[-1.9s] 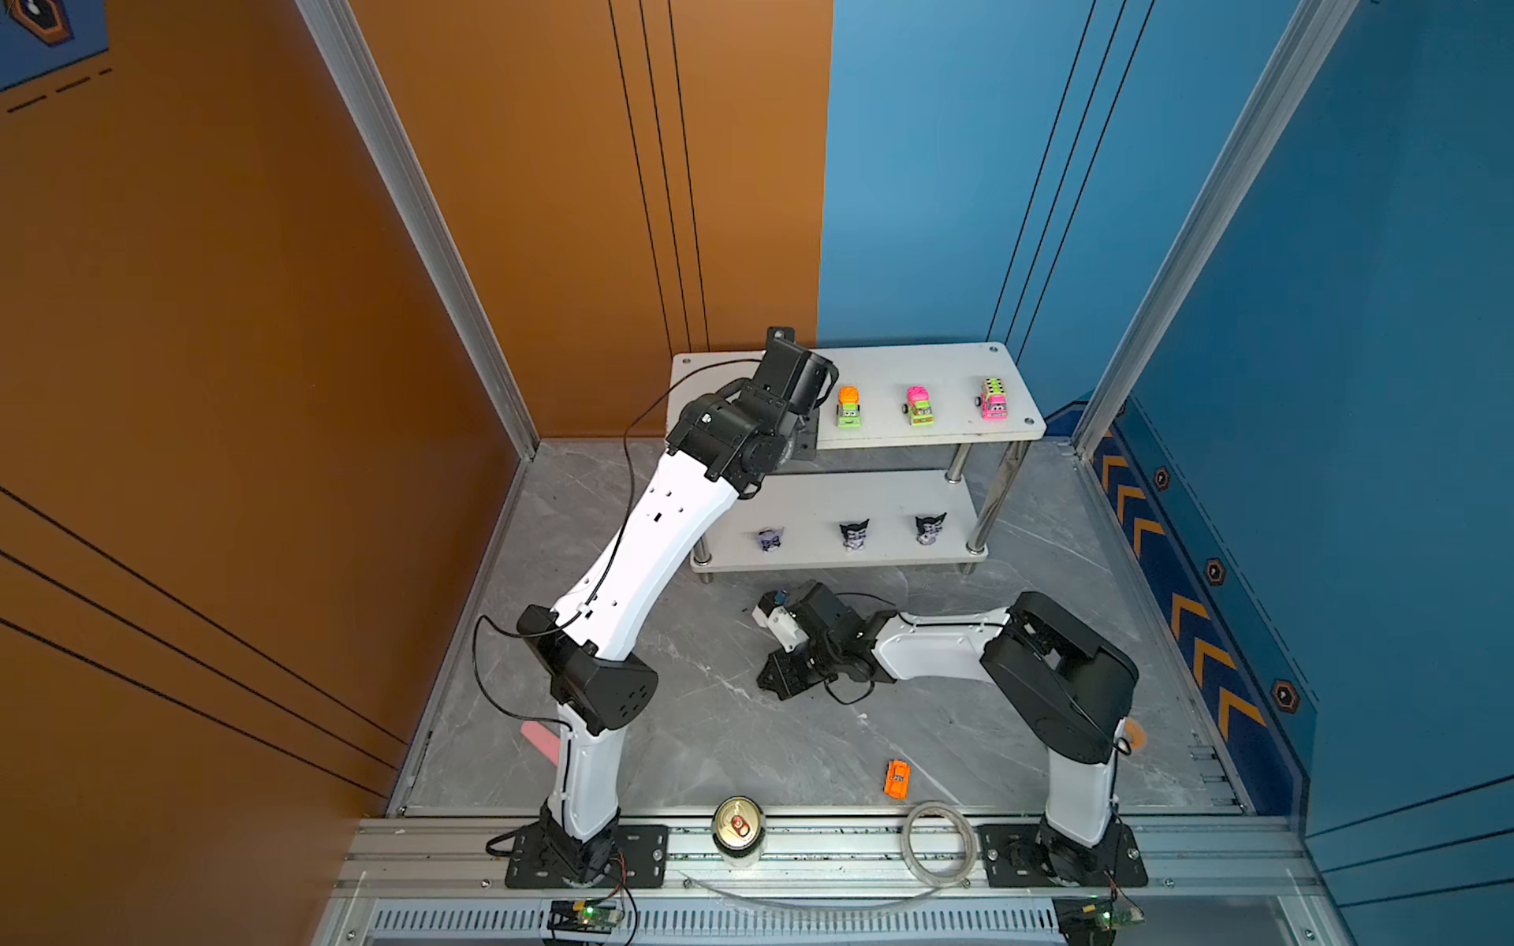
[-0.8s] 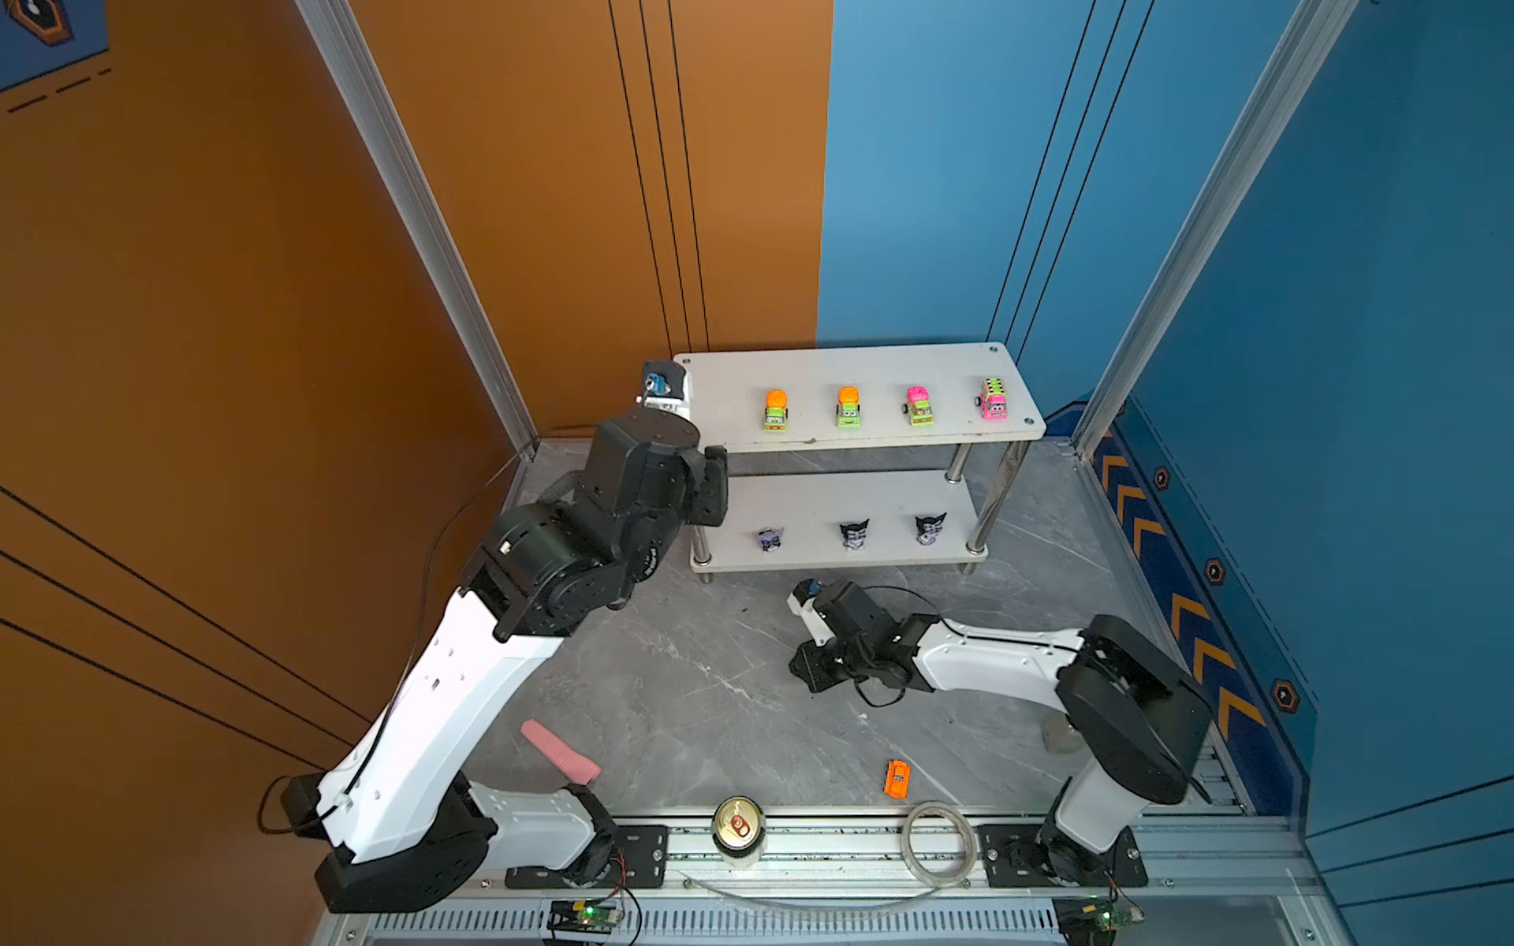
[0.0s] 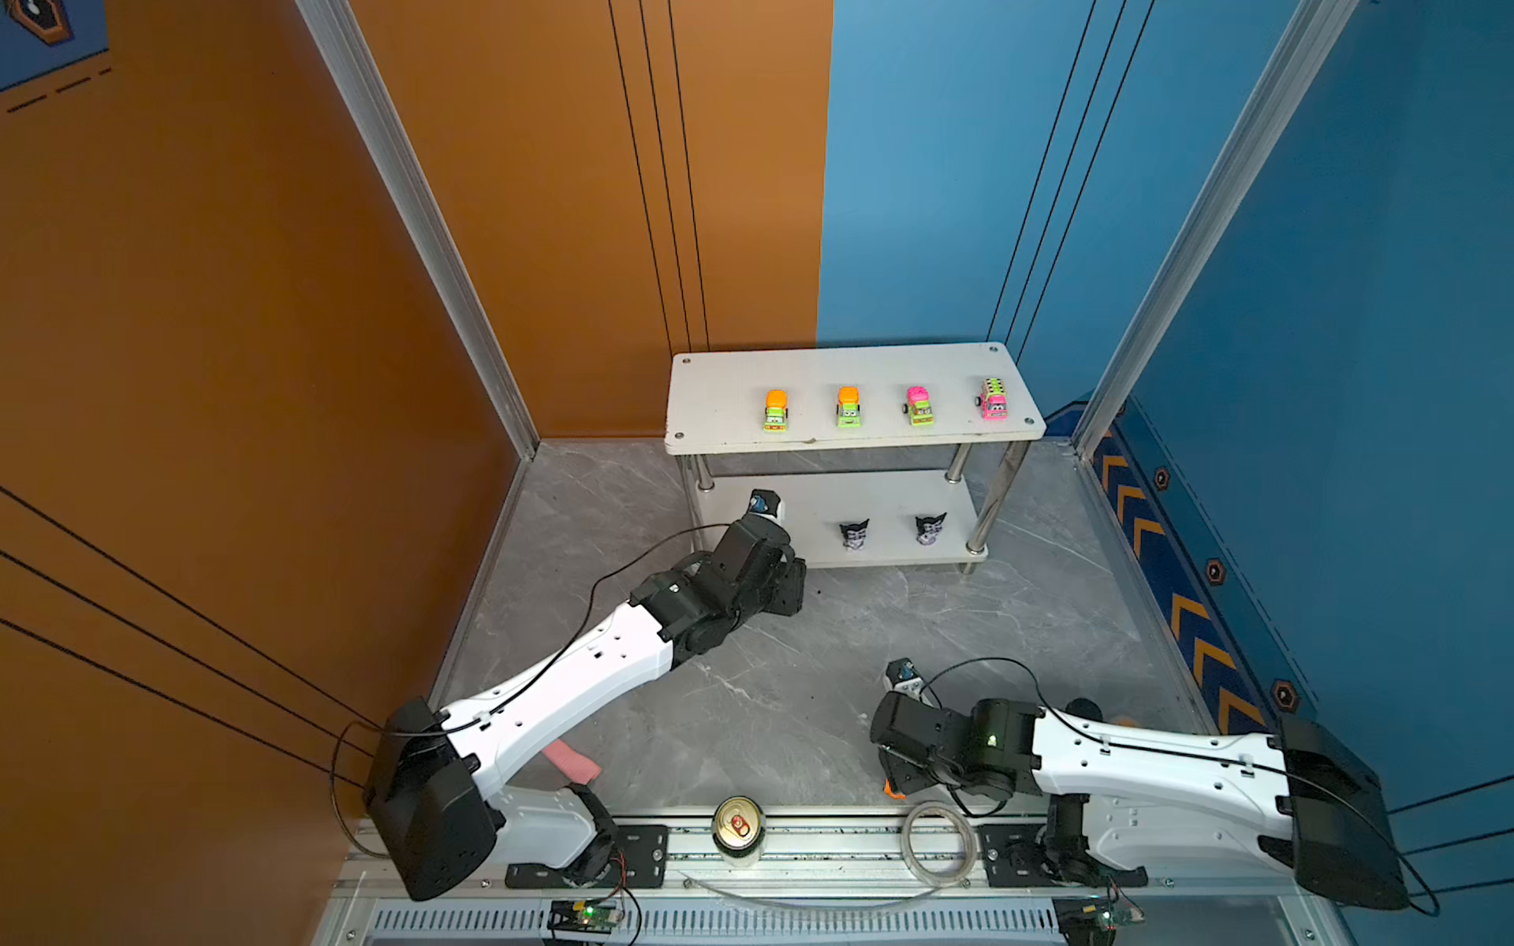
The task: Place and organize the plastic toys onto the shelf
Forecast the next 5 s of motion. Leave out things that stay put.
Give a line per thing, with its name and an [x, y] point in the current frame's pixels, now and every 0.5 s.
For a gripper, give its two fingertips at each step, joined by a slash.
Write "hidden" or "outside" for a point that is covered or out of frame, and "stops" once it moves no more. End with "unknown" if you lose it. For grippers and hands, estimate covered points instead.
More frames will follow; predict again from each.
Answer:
robot's left gripper: [769, 566]/[806, 572] [776, 573]/[813, 578] [767, 582]/[803, 586] [742, 592]/[778, 594] [738, 597]/[774, 597] [740, 598]/[776, 597] [743, 597]/[779, 596] [748, 614]/[787, 615] [777, 669]/[819, 675] [799, 684]/[829, 688] [806, 671]/[841, 676]
robot's right gripper: [883, 760]/[922, 747] [879, 771]/[905, 766] [859, 728]/[871, 726] [846, 726]/[879, 712] [882, 811]/[916, 792] [884, 790]/[901, 782] [813, 690]/[829, 686] [786, 679]/[814, 672] [865, 664]/[891, 662] [901, 667]/[927, 667] [910, 673]/[934, 674]

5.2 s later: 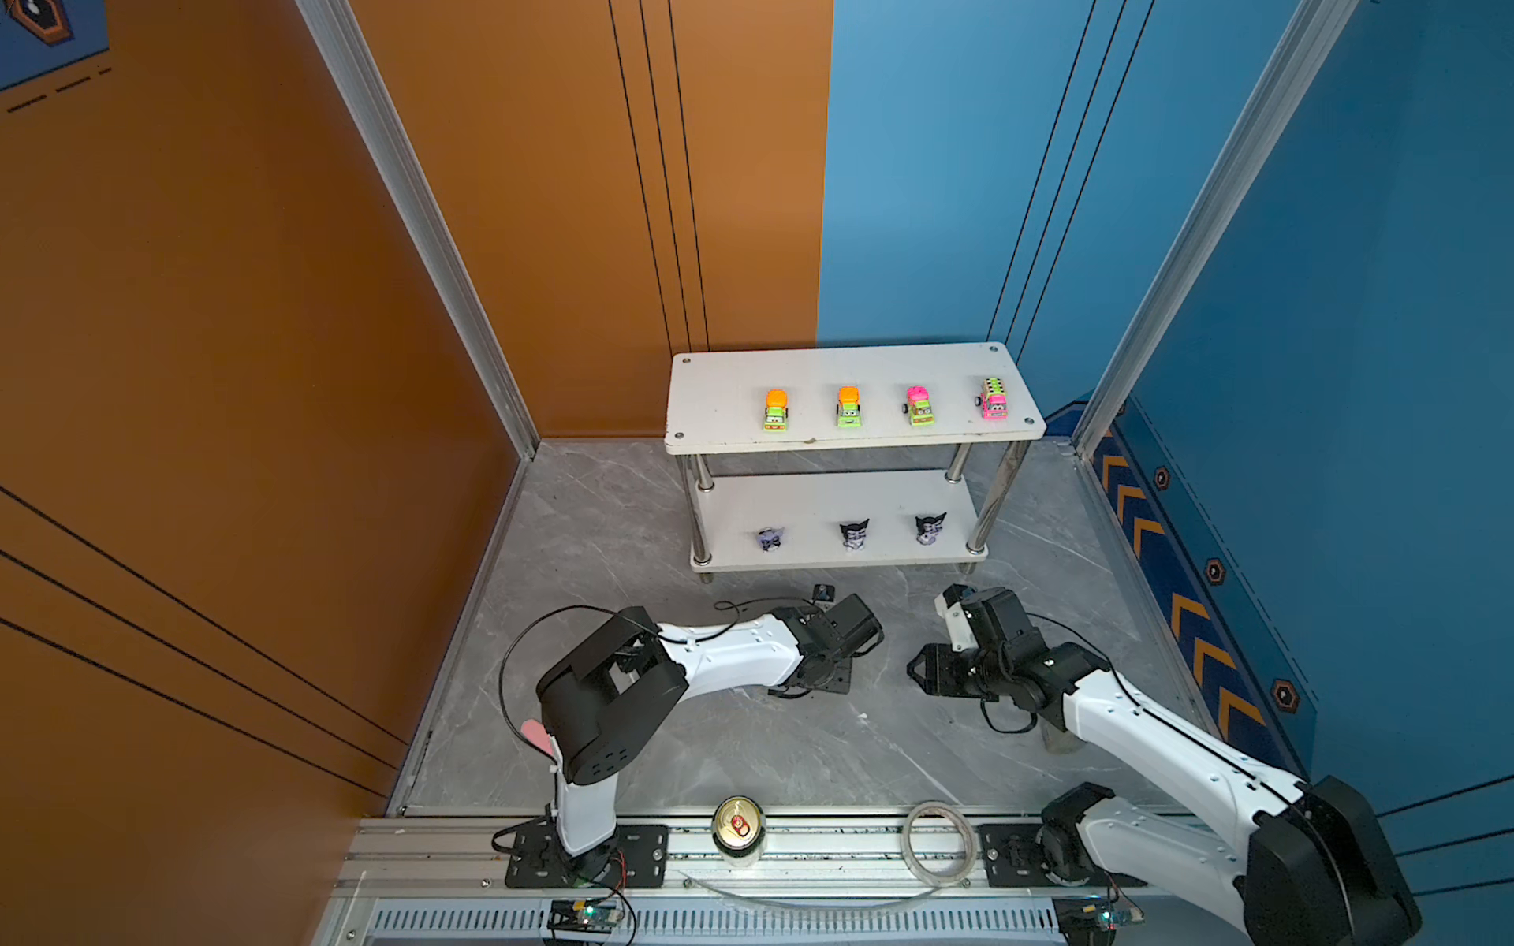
robot's left gripper: [806, 667]/[838, 671] [822, 659]/[839, 662] [765, 579]/[785, 581] [701, 409]/[725, 411] [708, 402]/[728, 403] [701, 409]/[720, 409] [695, 413]/[723, 413] [691, 415]/[731, 414] [677, 413]/[735, 415] [657, 533]/[730, 544] [618, 585]/[683, 594]
robot's right gripper: [909, 671]/[933, 672] [910, 673]/[933, 675] [906, 676]/[930, 679] [906, 676]/[929, 678] [906, 674]/[929, 677] [905, 674]/[928, 677] [905, 675]/[928, 677] [905, 677]/[929, 679] [910, 665]/[957, 669] [955, 627]/[1017, 636] [981, 611]/[1048, 614]

